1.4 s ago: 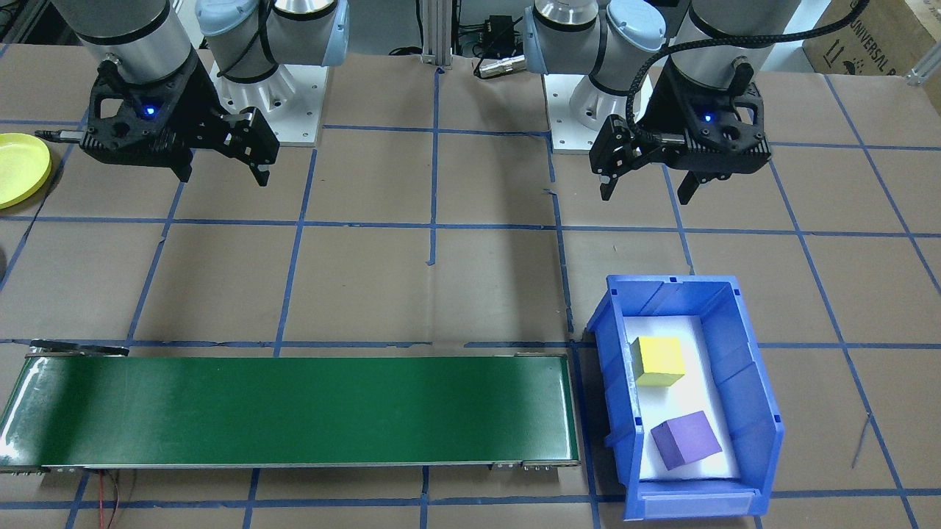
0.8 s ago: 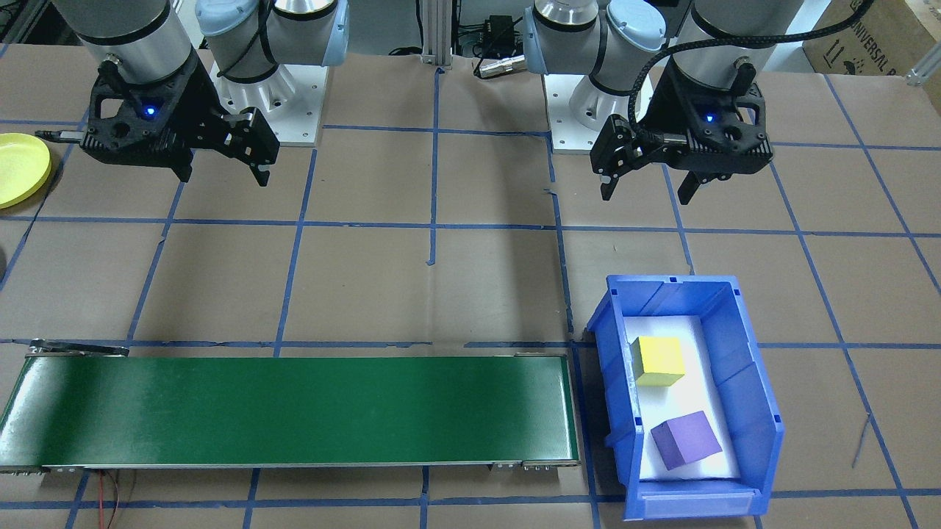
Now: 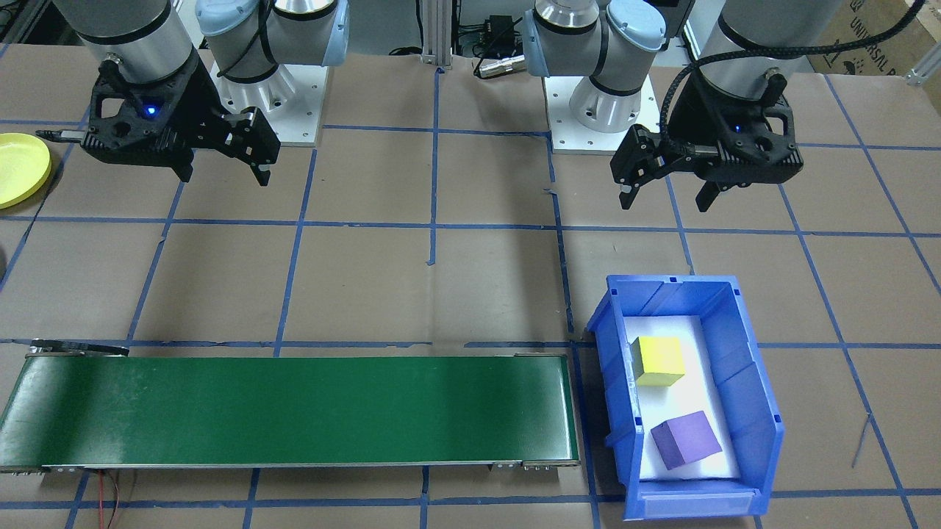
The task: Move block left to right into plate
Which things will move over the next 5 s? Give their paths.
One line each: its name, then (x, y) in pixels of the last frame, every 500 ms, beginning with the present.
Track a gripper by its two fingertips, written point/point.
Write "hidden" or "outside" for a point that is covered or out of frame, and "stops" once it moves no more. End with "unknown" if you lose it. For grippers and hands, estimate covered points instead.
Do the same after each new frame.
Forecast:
purple block: (685, 439) (685, 439) (685, 439) (685, 439) (685, 439) (692, 434) (704, 424) (691, 417) (628, 415) (566, 414) (514, 413)
robot's left gripper: (697, 209)/(626, 208) (727, 300)/(657, 297) (755, 396)/(685, 367) (733, 450)/(687, 396) (714, 463)/(678, 409) (692, 453)/(679, 433) (708, 453)/(695, 435) (696, 416)/(684, 396) (567, 411)/(564, 391) (537, 439)/(531, 378) (552, 426)/(544, 365)

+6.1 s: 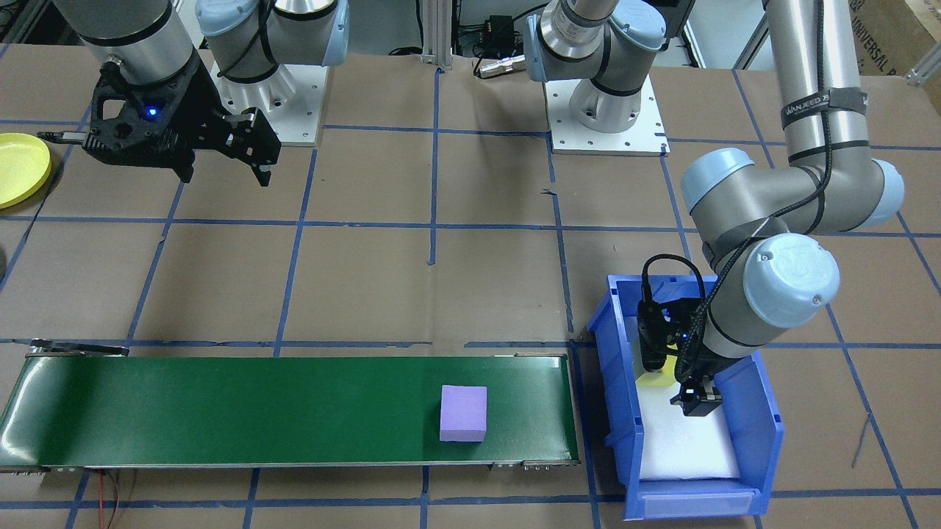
purple block: (463, 413) (441, 413) (417, 413) (394, 414) (370, 414) (347, 414) (324, 414) (301, 414) (220, 400) (122, 381) (25, 361)
yellow block: (657, 360) (657, 360) (665, 371) (674, 383) (682, 395) (598, 407) (548, 403) (518, 394) (494, 392) (470, 392) (447, 392)
robot's left gripper: (678, 401)/(669, 343) (658, 391)/(652, 336) (648, 389)/(644, 344) (657, 388)/(653, 358) (692, 415)/(683, 385) (598, 428)/(592, 398) (527, 427)/(524, 366) (525, 424)/(522, 364) (552, 362)/(545, 298) (612, 272)/(587, 213) (663, 234)/(601, 195)
robot's right gripper: (263, 180)/(191, 176) (280, 235)/(210, 236) (300, 319)/(234, 321) (312, 371)/(251, 368) (317, 390)/(257, 384) (320, 394)/(262, 386) (322, 396)/(264, 388) (324, 398)/(268, 390) (307, 408)/(277, 406) (235, 424)/(201, 431) (54, 353)/(14, 363)

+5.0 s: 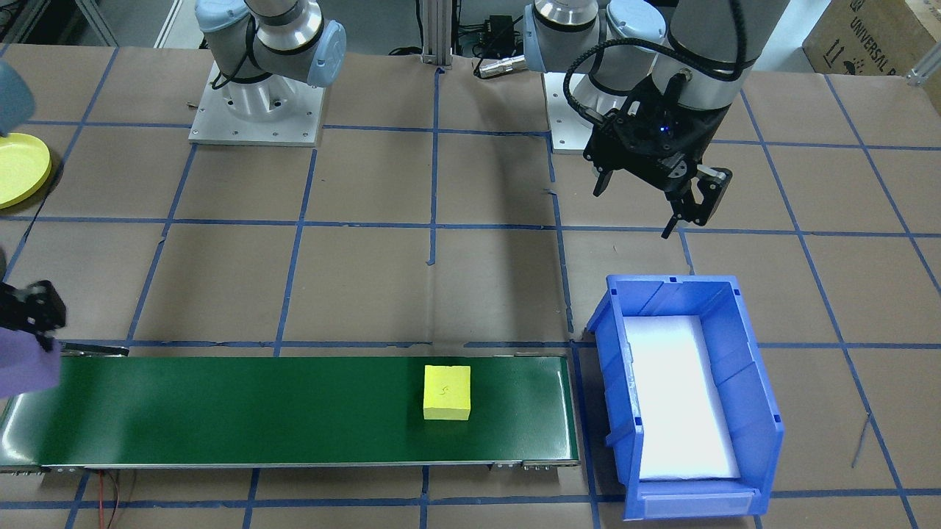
yellow block: (447, 392) (423, 392) (399, 392) (375, 393) (350, 393) (326, 394) (303, 394) (279, 394) (255, 394) (210, 380) (153, 359)
robot's left gripper: (663, 234)/(601, 195) (673, 209)/(598, 203) (673, 205)/(600, 203) stops
robot's right gripper: (54, 353)/(14, 363) outside outside outside outside (49, 283)/outside (192, 324)/(130, 331) (264, 345)/(206, 352) (273, 371)/(219, 377) (253, 398)/(225, 400) (209, 390)/(175, 393)

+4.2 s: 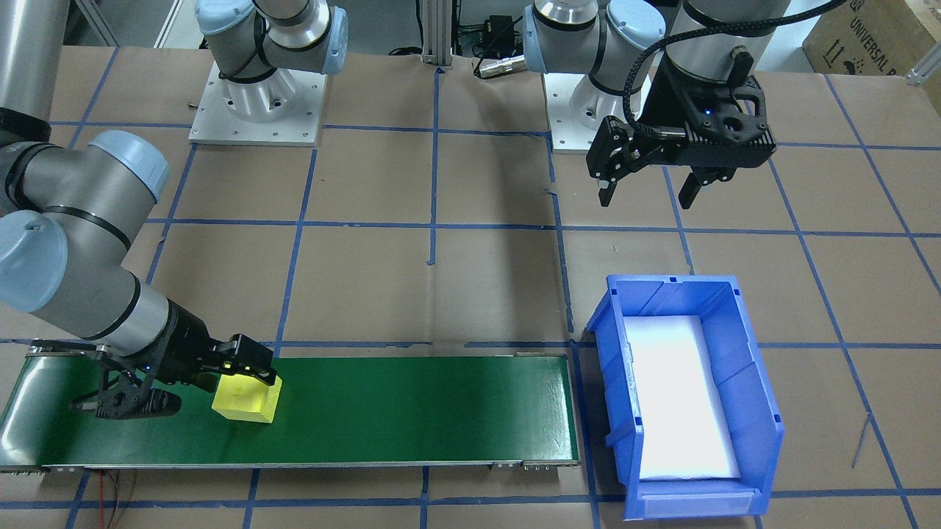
yellow block: (247, 394) (191, 373) (135, 352) hidden hidden hidden hidden (4, 160) (9, 164) stops
robot's right gripper: (269, 382)/(227, 387) (245, 401)/(216, 403) (176, 369)/(140, 374) (38, 285)/(0, 290) outside outside (19, 144)/outside (17, 148)/outside (15, 170)/outside (13, 182)/outside (129, 184)/(59, 183)

